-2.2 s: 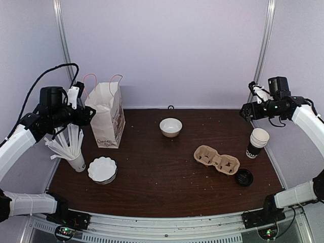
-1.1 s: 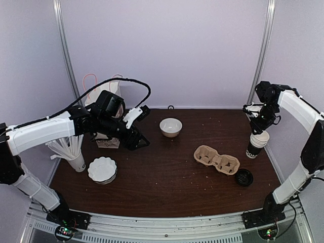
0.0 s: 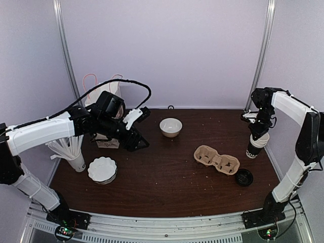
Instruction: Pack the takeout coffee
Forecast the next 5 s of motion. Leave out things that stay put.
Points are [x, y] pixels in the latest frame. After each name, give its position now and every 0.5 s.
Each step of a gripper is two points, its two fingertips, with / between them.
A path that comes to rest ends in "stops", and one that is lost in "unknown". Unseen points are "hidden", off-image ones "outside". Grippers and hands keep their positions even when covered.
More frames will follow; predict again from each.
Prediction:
black paper coffee cup: [258, 141] [260, 139] [263, 135] [263, 129] [263, 130] [262, 131] [260, 129] [257, 121] [237, 133] [205, 159] [184, 177]
stack of paper cups: [257, 144] [259, 143] [261, 139] [261, 133] [261, 134] [259, 138] [257, 142] [258, 141] [259, 141] [259, 141] hidden
robot's left gripper: [141, 136]/[148, 146] [141, 137]/[149, 146] [142, 138]/[149, 148] [142, 140]/[149, 150] [142, 143]/[149, 153] [143, 145]/[149, 156] [143, 145]/[150, 156] [144, 141]/[151, 152] [139, 126]/[148, 139] [132, 127]/[141, 140] [132, 126]/[141, 139]
robot's right gripper: [255, 139]/[257, 138] [260, 134]/[260, 134] [262, 130]/[262, 130] [262, 126]/[262, 126] [259, 130]/[259, 130] [261, 128]/[261, 128] [261, 127]/[261, 127] [275, 119]/[276, 118] [241, 134]/[241, 133] [209, 166]/[209, 165] [190, 182]/[190, 181]

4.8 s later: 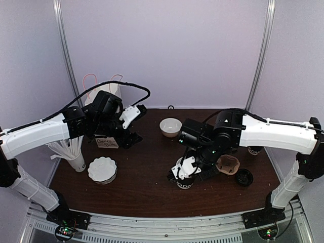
black paper coffee cup: [186, 174] [182, 180] stops
black plastic lid: [244, 177] [244, 177] [244, 177] [244, 177] [244, 177] [244, 177] [246, 178] [249, 178] [249, 171] [234, 145] [221, 136]
cardboard cup carrier: [217, 160] [217, 160] [217, 160] [217, 160] [217, 160] [217, 160] [220, 161] [223, 164] stops
robot's left gripper: [132, 126]/[141, 139] [132, 126]/[141, 139] [132, 128]/[141, 141] [132, 129]/[141, 142] [132, 129]/[142, 142] [133, 129]/[142, 143] [134, 129]/[143, 143] [136, 129]/[144, 142] [137, 129]/[146, 142] [152, 122]/[161, 137] [170, 115]/[183, 138]
robot's right gripper: [193, 176]/[193, 176] [192, 188]/[188, 181] [217, 165]/[215, 155] [247, 184]/[247, 180] [246, 189]/[245, 183] [244, 187]/[243, 183] [249, 185]/[248, 183] [254, 190]/[254, 188] [258, 182]/[258, 181] [238, 155]/[238, 154] [215, 140]/[215, 139]

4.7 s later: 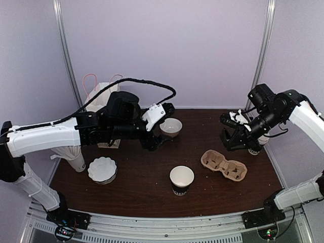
black plastic lid: [226, 139] [219, 134] [213, 129] [207, 125] [207, 126] [208, 127] [209, 128] [209, 128] [209, 127] [207, 130] [200, 135]
robot's left gripper: [163, 121]/[171, 138] [173, 118]/[185, 141] [184, 119]/[198, 145] [196, 116]/[208, 143] [198, 116]/[210, 142] [200, 116]/[211, 141] [201, 118]/[211, 142] [200, 116]/[212, 140] [200, 116]/[212, 139] [200, 117]/[211, 138] [193, 122]/[202, 141]
robot's right gripper: [228, 149]/[228, 148] [213, 133]/[212, 133] [210, 127]/[209, 127] [211, 127]/[209, 127] [211, 129]/[209, 128] [212, 130]/[210, 129] [213, 130]/[211, 130] [213, 131]/[211, 130] [213, 130]/[211, 130] [213, 130]/[210, 130] [222, 118]/[220, 116]

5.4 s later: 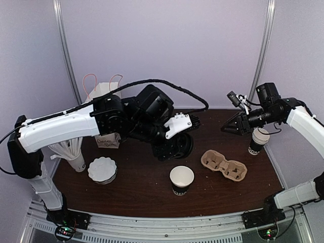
black plastic lid: [183, 145] [180, 164] [182, 170] [182, 172] [182, 174] stops
robot's left gripper: [176, 136]/[182, 154] [176, 154]/[179, 171] [179, 162]/[182, 178] [179, 163]/[182, 179] [179, 163]/[182, 181] [179, 159]/[183, 180] [166, 143]/[178, 160] [170, 155]/[183, 163] [173, 159]/[184, 166] [172, 163]/[182, 170] [173, 164]/[183, 170]
robot's right gripper: [222, 129]/[224, 126] [222, 137]/[225, 133] [222, 137]/[226, 133] [222, 138]/[225, 134] [222, 138]/[225, 134] [222, 139]/[225, 134] [212, 158]/[214, 153] [200, 178]/[203, 175] [194, 176]/[197, 175] [193, 178]/[194, 178] [193, 179]/[195, 179]

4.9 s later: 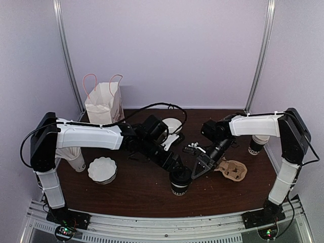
robot's left gripper: [173, 164]/[183, 170] [174, 165]/[183, 170] [175, 165]/[183, 170] [175, 165]/[183, 170] [175, 165]/[183, 170] [175, 165]/[183, 170] [175, 166]/[183, 170] [175, 167]/[183, 171] [174, 163]/[183, 169] [166, 157]/[175, 165] [158, 175]/[170, 181]
robot's right gripper: [193, 179]/[195, 179] [194, 175]/[197, 173] [202, 170]/[201, 166] [188, 188]/[187, 184] [185, 188]/[183, 184] [183, 188]/[182, 184] [182, 189]/[181, 186] [180, 190]/[180, 188] [187, 193]/[185, 187] [195, 178]/[193, 172] [193, 174]/[193, 167]

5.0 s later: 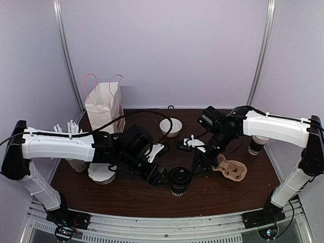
robot's left gripper: [158, 176]/[170, 182] [161, 179]/[172, 183] [161, 178]/[171, 180] [162, 180]/[171, 181] [162, 183]/[171, 184] [162, 181]/[171, 183] [153, 172]/[165, 176] [162, 154]/[168, 172] [175, 163]/[178, 183] [178, 164]/[181, 183] [179, 166]/[182, 182]
robot's right gripper: [193, 175]/[193, 167] [192, 173]/[193, 168] [190, 171]/[191, 169] [189, 171]/[191, 169] [190, 171]/[192, 170] [190, 171]/[192, 169] [193, 155]/[194, 151] [216, 133]/[219, 124] [223, 137]/[229, 130] stops

